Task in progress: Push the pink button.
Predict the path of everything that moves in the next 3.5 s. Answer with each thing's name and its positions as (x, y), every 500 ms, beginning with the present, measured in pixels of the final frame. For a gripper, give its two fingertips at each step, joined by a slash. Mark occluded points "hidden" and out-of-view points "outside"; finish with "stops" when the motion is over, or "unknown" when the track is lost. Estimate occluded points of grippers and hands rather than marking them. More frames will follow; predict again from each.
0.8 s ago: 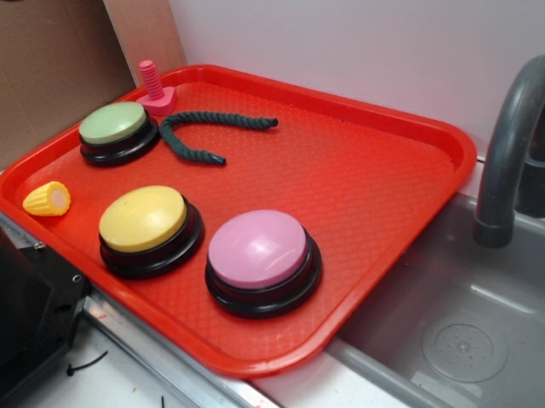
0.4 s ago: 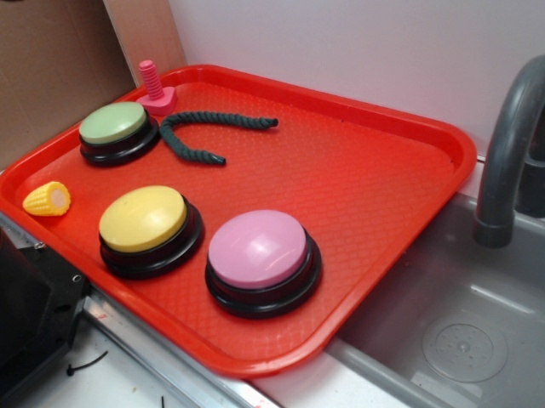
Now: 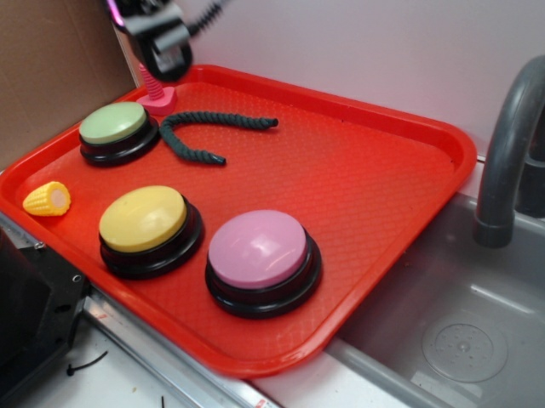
robot's right gripper: (153, 36)/(181, 72) (273, 128)/(262, 182) (282, 203)/(270, 263) (294, 235)/(281, 292) (265, 200)/(251, 259) (253, 171)/(239, 229) (240, 137)/(229, 192) (228, 107)/(217, 159)

